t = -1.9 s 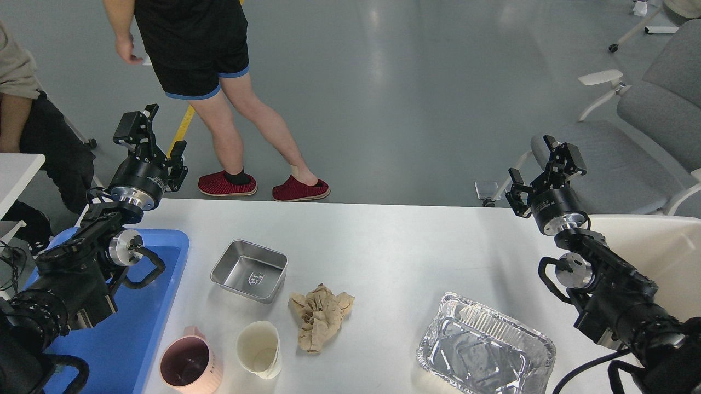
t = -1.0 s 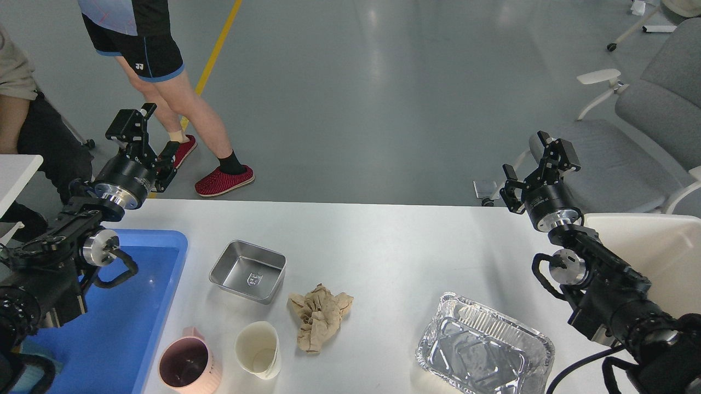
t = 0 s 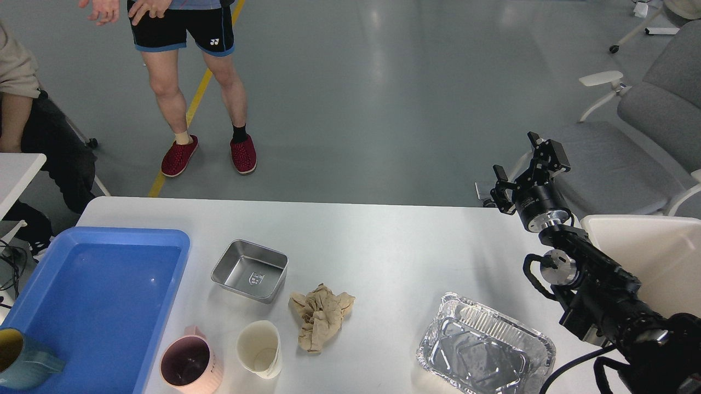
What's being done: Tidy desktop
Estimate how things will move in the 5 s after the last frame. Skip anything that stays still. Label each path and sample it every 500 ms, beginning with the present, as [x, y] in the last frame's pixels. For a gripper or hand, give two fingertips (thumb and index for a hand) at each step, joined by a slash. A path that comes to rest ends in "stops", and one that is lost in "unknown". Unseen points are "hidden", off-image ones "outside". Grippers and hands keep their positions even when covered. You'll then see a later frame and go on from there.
pink HOME mug: [191, 364] [191, 364] [191, 364] [191, 364] [191, 364] [191, 364] [191, 368] [188, 371] [153, 336] [107, 262] [80, 264]
human hand on the left: [81, 5]/[91, 19] [78, 7]/[94, 24] [58, 19]/[82, 41] [5, 30]/[32, 52] [23, 46]/[43, 57] [26, 39]/[41, 54] [15, 43]/[34, 52] [22, 48]/[46, 57] [23, 46]/[45, 55] [22, 44]/[44, 54] [21, 41]/[44, 48]
human hand on the right: [129, 14]/[134, 25] [111, 10]/[120, 26] [80, 7]/[85, 19] [35, 18]/[50, 42] [48, 24]/[53, 41] [45, 26]/[49, 42] [35, 22]/[42, 41] [50, 23]/[57, 39] [49, 23]/[53, 39] [44, 20]/[49, 35] [39, 19]/[43, 34]
robot's left gripper: outside [28, 237]/outside [140, 317]/[106, 323] [186, 344]/[153, 346] [188, 355]/[157, 357] [195, 353]/[169, 354] [189, 366]/[179, 366] [178, 371]/[178, 371] [172, 350]/[172, 350] [97, 249]/[97, 249] [75, 241]/[75, 241]
robot's right gripper: [529, 129]/[498, 159] [526, 129]/[495, 159] [526, 125]/[495, 156] [522, 123]/[490, 153] [522, 122]/[491, 153] [521, 121]/[490, 152] [522, 116]/[491, 148] [523, 116]/[491, 148] [521, 114]/[489, 145] stops

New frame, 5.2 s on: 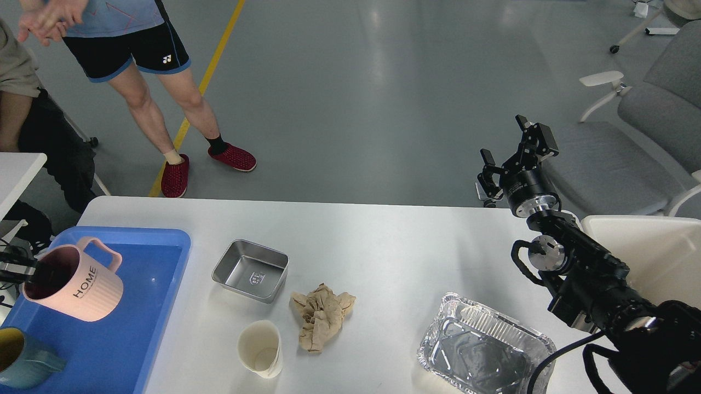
pink HOME mug: [76, 281] [61, 351] [51, 363] [67, 368] [77, 371] stops
human hand on the left: [21, 39]/[45, 45] [28, 44]/[50, 53] [22, 43]/[47, 52] [40, 44]/[51, 57] [37, 44]/[50, 57] [30, 43]/[45, 57] [16, 41]/[46, 52] [5, 48]/[33, 61] [2, 47]/[25, 57] [8, 43]/[33, 52] [13, 37]/[38, 48]
human hand on the right: [38, 20]/[42, 34] [48, 20]/[55, 32] [46, 28]/[53, 40] [53, 26]/[59, 42] [52, 28]/[58, 42] [47, 28]/[53, 41] [37, 25]/[45, 36] [29, 26]/[36, 36] [32, 27]/[38, 38] [28, 25]/[32, 36] [37, 22]/[37, 38]
robot's left gripper: [66, 263]/[66, 263] [52, 342]/[52, 342] [34, 356]/[34, 356] [62, 361]/[37, 358] [74, 354]/[38, 351] [74, 256]/[38, 256] outside [13, 198]/outside [151, 203]/[119, 208] [211, 235]/[180, 242] [241, 248]/[211, 257]

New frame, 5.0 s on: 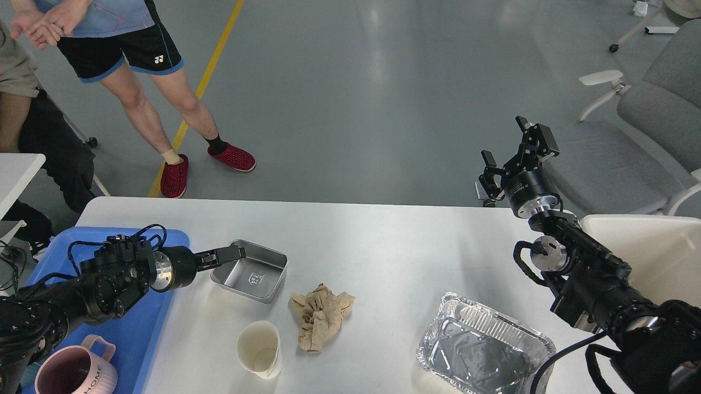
small steel container: [250, 270] [253, 270] [251, 267] [247, 259] [245, 252] [210, 216] [162, 198] [145, 212] [116, 239] [103, 255] [117, 260]
human hand on the left: [13, 37]/[38, 48] [25, 36]/[41, 48] [41, 35]/[58, 48] [87, 32]/[96, 42] [111, 39]/[124, 43] [96, 36]/[111, 42] [80, 28]/[99, 38] [83, 30]/[104, 40] [81, 30]/[104, 41] [66, 27]/[85, 41] [68, 26]/[78, 41]
human hand on the right: [37, 22]/[37, 38] [37, 18]/[43, 33] [55, 12]/[60, 25] [99, 16]/[102, 33] [124, 18]/[129, 35] [110, 16]/[114, 31] [95, 9]/[96, 20] [97, 10]/[101, 23] [94, 11]/[99, 24] [79, 9]/[82, 21] [101, 18]/[107, 34]
robot's left gripper: [241, 248]/[212, 257] [243, 257]/[227, 261] [222, 260]/[221, 260] [222, 259]/[222, 259] [223, 257]/[223, 257] [195, 218]/[195, 218] [121, 180]/[121, 180] [117, 189]/[117, 189] [92, 235]/[92, 235] [69, 259]/[68, 259] [90, 259]/[62, 267]

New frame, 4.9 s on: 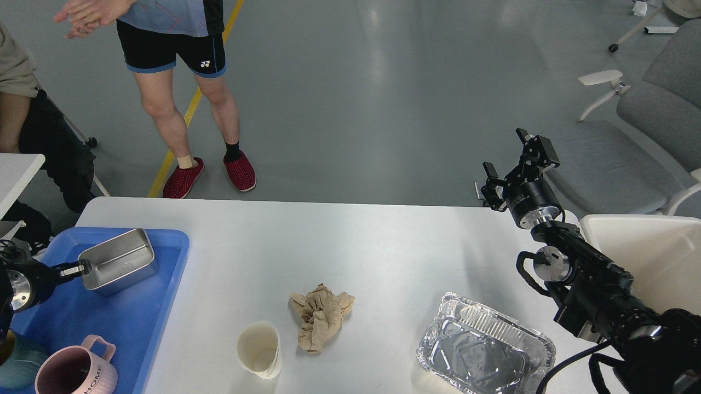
human hand on the left: [56, 20]/[69, 36] [122, 50]/[117, 60] outside outside outside outside outside outside outside outside outside
human hand on the right: [68, 10]/[73, 24] [240, 53]/[251, 76] outside outside outside outside outside outside outside outside outside
robot's left gripper: [85, 260]/[63, 266] [95, 229]/[62, 243] [90, 88]/[84, 121] [99, 84]/[115, 122] [73, 110]/[102, 138] [138, 98]/[167, 127] [150, 121]/[180, 153] [138, 131]/[173, 159] [142, 132]/[176, 160] stops
robot's right gripper: [516, 125]/[486, 156] [520, 124]/[490, 156] [518, 124]/[489, 156] [513, 126]/[485, 158] [512, 126]/[484, 158] [511, 127]/[484, 159] [512, 130]/[484, 162] [517, 136]/[490, 168] [521, 137]/[494, 169] [526, 136]/[503, 169] [529, 135]/[505, 167]

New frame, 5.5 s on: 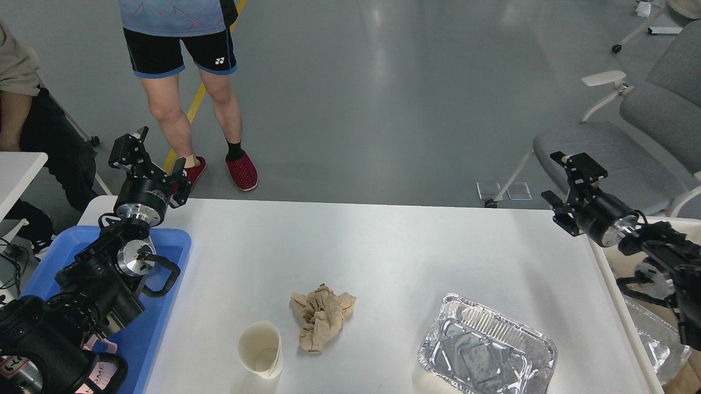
aluminium foil tray: [485, 349] [485, 349] [485, 349] [485, 349] [485, 349] [485, 349] [485, 349] [485, 353] [483, 365] [470, 336] [450, 276]
robot's left gripper: [145, 130]/[179, 158] [142, 131]/[176, 159] [142, 136]/[175, 164] [148, 139]/[181, 167] [159, 139]/[191, 167] [163, 140]/[194, 169] stops
robot's right gripper: [542, 148]/[532, 183] [681, 196]/[684, 236] outside outside [563, 340]/[592, 354] [539, 376]/[571, 380] [525, 372]/[558, 376] [507, 365]/[523, 367] [517, 379]/[517, 379] [513, 376]/[513, 376] [518, 297]/[518, 297]

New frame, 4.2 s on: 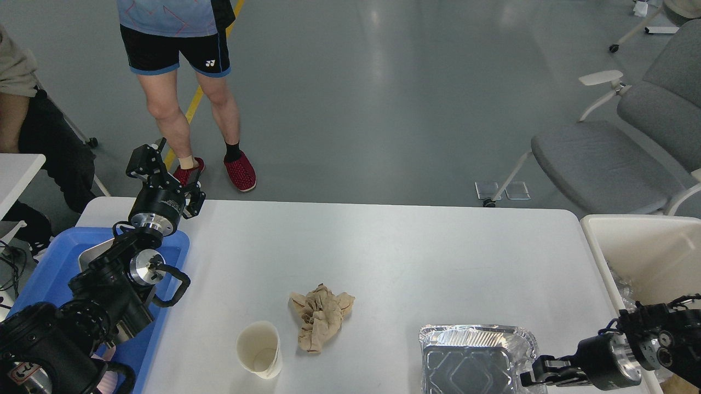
aluminium foil tray: [481, 368] [461, 308] [440, 247] [425, 226] [424, 244] [421, 231] [423, 231] [423, 236] [414, 236] [400, 236] [379, 234]
human hand on the left: outside outside outside outside [93, 33]/[97, 42] [96, 41]/[101, 50] [100, 45]/[104, 54] [105, 47]/[110, 56] [105, 46]/[109, 55] [103, 47]/[108, 57] [56, 15]/[74, 23]
human hand on the right: outside outside outside outside [172, 51]/[181, 65] [168, 48]/[176, 62] [188, 46]/[197, 61] [181, 47]/[189, 61] [177, 46]/[186, 60] [166, 48]/[175, 60] [98, 16]/[98, 26]
robot's left gripper: [163, 141]/[194, 169] [164, 142]/[194, 171] [170, 138]/[199, 168] [179, 140]/[208, 169] [179, 138]/[208, 168] [181, 138]/[210, 167] [184, 138]/[213, 167] [183, 139]/[212, 169] [208, 142]/[227, 175] [168, 130]/[161, 163] outside
robot's right gripper: [517, 379]/[517, 379] [516, 343]/[516, 343] [488, 269]/[488, 269] [456, 222]/[456, 222] [463, 245]/[463, 245] [454, 237]/[454, 237] [463, 248]/[463, 248] [459, 245]/[459, 245] [453, 247]/[453, 247] [442, 244]/[442, 244] [419, 243]/[419, 243]

